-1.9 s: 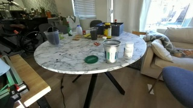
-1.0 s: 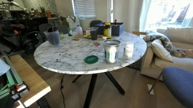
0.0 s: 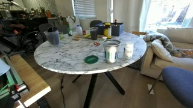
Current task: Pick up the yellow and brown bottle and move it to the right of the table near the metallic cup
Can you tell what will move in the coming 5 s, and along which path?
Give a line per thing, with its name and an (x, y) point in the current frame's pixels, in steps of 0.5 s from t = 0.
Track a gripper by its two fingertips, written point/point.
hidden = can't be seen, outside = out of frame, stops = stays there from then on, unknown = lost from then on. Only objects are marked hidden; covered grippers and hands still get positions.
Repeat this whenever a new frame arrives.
gripper: outside outside outside outside outside (101, 10)/(95, 11) (104, 15)/(99, 15) (109, 18)/(103, 18) (110, 20)/(104, 20) (109, 22)/(104, 22) (110, 25)/(105, 24)

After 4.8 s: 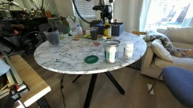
yellow and brown bottle: (107, 31) (109, 28) (110, 25) (109, 22) (108, 18) (106, 18) (105, 19) (98, 22) (81, 26) (76, 26) (73, 30)
gripper: (110, 24)/(104, 23) (109, 26)/(106, 25) (111, 22)/(107, 22) (112, 10)/(107, 10) (110, 8)/(105, 9) (109, 10)/(104, 10) (108, 10)/(103, 10) (100, 11)/(96, 11) (80, 17)/(78, 15) (70, 17)/(71, 15) (70, 21)/(71, 18)

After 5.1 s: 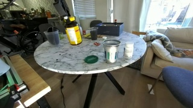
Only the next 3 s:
yellow and brown bottle: (73, 31) (75, 45) (79, 45) (77, 45) (77, 46) (76, 48) (74, 48)
gripper: (70, 24)/(71, 21) (74, 37)/(76, 34) (76, 36)/(79, 34) (73, 35)/(78, 33) (72, 37)/(77, 34) (72, 39)/(77, 36) (71, 40)/(75, 37)

